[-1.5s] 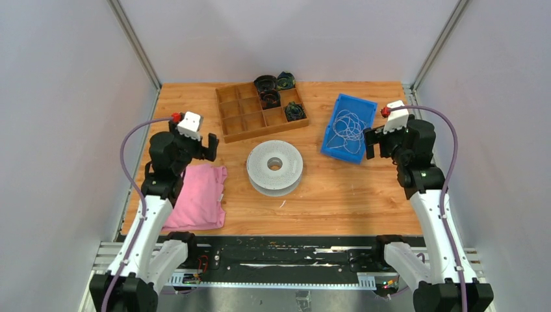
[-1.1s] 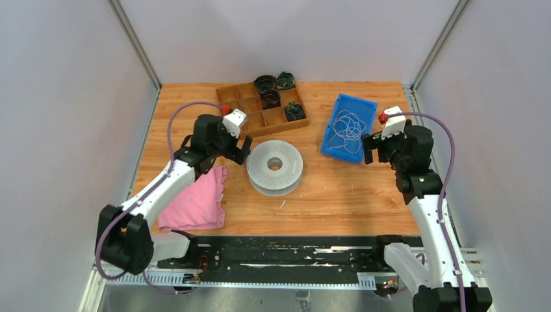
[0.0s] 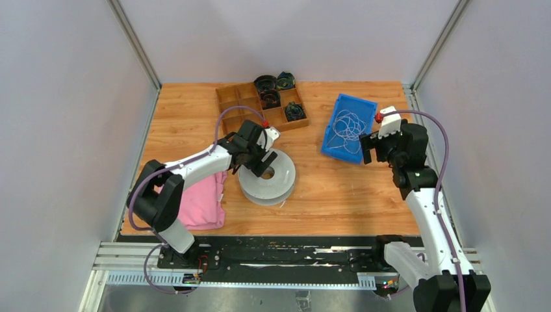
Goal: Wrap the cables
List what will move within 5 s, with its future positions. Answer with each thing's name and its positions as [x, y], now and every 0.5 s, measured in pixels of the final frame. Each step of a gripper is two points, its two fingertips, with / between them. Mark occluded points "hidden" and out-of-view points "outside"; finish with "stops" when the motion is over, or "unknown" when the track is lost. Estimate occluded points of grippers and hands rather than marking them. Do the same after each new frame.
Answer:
thin white cable: [347, 131] [347, 131] [345, 130] [343, 127] [344, 127] [346, 127] [352, 122] [356, 120] [350, 141] [344, 162] [344, 167]
robot's left gripper: [249, 156]/[264, 169] [243, 158]/[258, 173] [243, 155]/[259, 170] [245, 153]/[261, 170] [248, 151]/[263, 170] [248, 150]/[263, 170] [247, 150]/[262, 169] [241, 140]/[257, 160] [277, 120]/[286, 146] [327, 127]/[333, 151] [332, 151]/[333, 171]
robot's right gripper: [363, 146]/[389, 137] [363, 138]/[381, 134] [363, 131]/[371, 129] [360, 117]/[372, 112] [352, 113]/[365, 106] [337, 130]/[347, 125] [348, 107]/[349, 107] [392, 55]/[393, 55] [392, 64]/[393, 63] [359, 70]/[359, 69] [352, 77]/[352, 76]

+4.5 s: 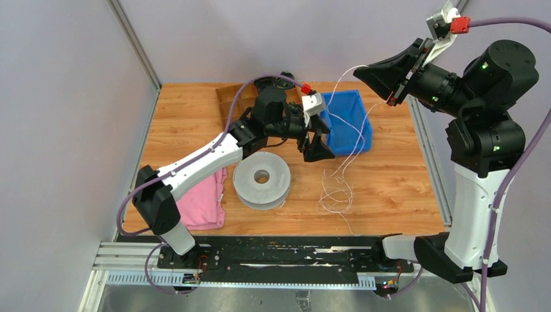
thin white cable: [343, 164] [344, 167] [344, 170] [341, 166] [337, 152] [308, 102] [315, 104] [332, 116] [322, 147] [309, 153] [304, 156]
robot's left gripper: [330, 133]/[335, 155] [333, 154]/[334, 174] [350, 159]/[353, 177] [356, 162]/[361, 172] [320, 129]/[320, 129] [259, 47]/[259, 47] [261, 46]/[261, 46] [293, 78]/[293, 78] [302, 99]/[302, 99] [308, 99]/[308, 99] [307, 100]/[307, 100]
robot's right gripper: [355, 71]/[355, 70] [351, 77]/[351, 76] [347, 80]/[348, 80] [351, 80]/[352, 80] [385, 72]/[385, 71] [422, 72]/[423, 72] [478, 66]/[479, 66] [496, 69]/[497, 69] [406, 136]/[421, 127] [362, 149]/[378, 131] [306, 199]/[308, 181]

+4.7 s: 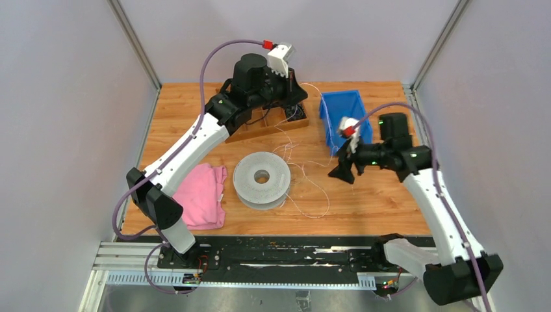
thin white cable: [305, 157] [304, 156] [302, 148] [299, 130] [312, 121] [312, 120] [303, 126] [294, 131] [298, 144] [311, 160] [331, 174]
robot's left gripper: [308, 95]/[308, 95] [304, 99]/[304, 99] [303, 96]/[303, 96] [273, 72]/[273, 72] [242, 58]/[242, 58] [211, 36]/[211, 36] [205, 32]/[205, 32] [259, 49]/[259, 49] [296, 73]/[296, 73] [314, 95]/[314, 95] [316, 112]/[316, 112]
robot's right gripper: [329, 174]/[335, 156] [291, 204]/[295, 187] [293, 193]/[293, 192] [366, 161]/[366, 161] [435, 137]/[436, 137] [460, 120]/[461, 120] [434, 117]/[434, 116] [403, 179]/[408, 176] [373, 179]/[382, 169] [320, 128]/[329, 115] [350, 108]/[350, 108]

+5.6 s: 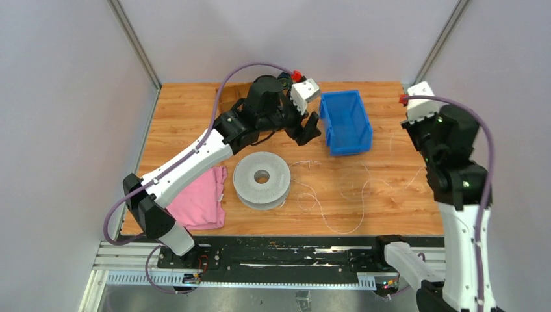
thin white cable: [353, 190] [362, 193] [360, 196] [358, 196] [357, 196] [352, 200] stops
robot's left gripper: [309, 116]/[322, 133] [292, 128]/[304, 147] [283, 130]/[296, 150] [280, 130]/[292, 151] [278, 130]/[291, 151] [277, 130]/[290, 152] stops
robot's right gripper: [423, 122]/[423, 122] [418, 151]/[419, 151] [416, 184]/[426, 180] [391, 183]/[409, 175] [388, 160]/[408, 154] [377, 161]/[393, 156] [379, 167]/[393, 166] [383, 170]/[385, 170] [378, 169]/[383, 169] [377, 164]/[380, 164] [378, 160]/[378, 160]

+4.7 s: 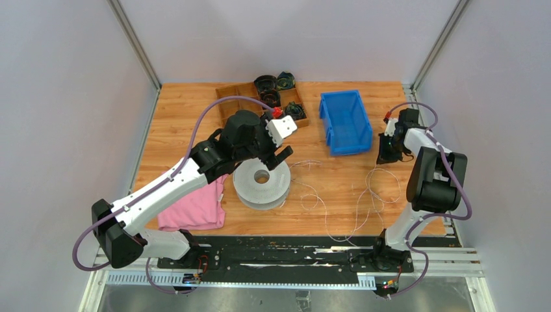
thin white cable: [350, 199] [348, 197] [344, 191] [339, 190] [334, 192] [333, 190] [332, 190] [334, 189] [337, 188] stops
robot's left gripper: [276, 133]/[289, 155] [276, 134]/[289, 155] [273, 130]/[287, 150] [295, 122]/[308, 139] [319, 132]/[321, 134] [300, 119]/[300, 119] [301, 114]/[301, 114] [300, 115]/[300, 115] [264, 116]/[278, 122] [257, 170]/[261, 196] [261, 184]/[259, 209]
robot's right gripper: [378, 162]/[379, 163] [377, 156]/[378, 156] [371, 122]/[371, 122] [322, 113]/[322, 113] [315, 123]/[315, 123] [310, 133]/[318, 123] [289, 135]/[294, 129] [290, 130]/[291, 129] [323, 120]/[324, 120] [329, 137]/[330, 136] [330, 140]/[330, 140]

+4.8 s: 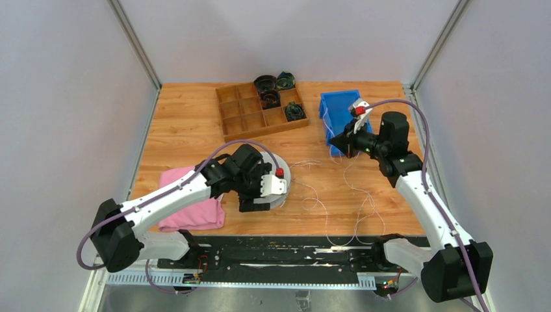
grey plastic spool: [262, 180] [262, 180] [263, 181] [263, 182] [274, 171] [280, 170] [281, 172] [280, 173] [280, 172] [279, 167] [279, 166]
robot's left gripper: [260, 182]/[259, 208] [263, 184]/[260, 209] [264, 183]/[260, 207] [263, 186]/[262, 205] [263, 171]/[268, 188] [275, 169]/[280, 172] [276, 169]/[280, 167] [274, 170]/[278, 167] [274, 169]/[278, 167] [270, 171]/[277, 168] [265, 163]/[273, 165]
robot's right gripper: [330, 140]/[330, 140] [331, 139]/[331, 139] [330, 140]/[331, 140] [330, 141]/[331, 140] [334, 139]/[334, 139] [336, 138]/[337, 138] [325, 146]/[325, 146] [321, 147]/[322, 146] [319, 149]/[319, 149] stops

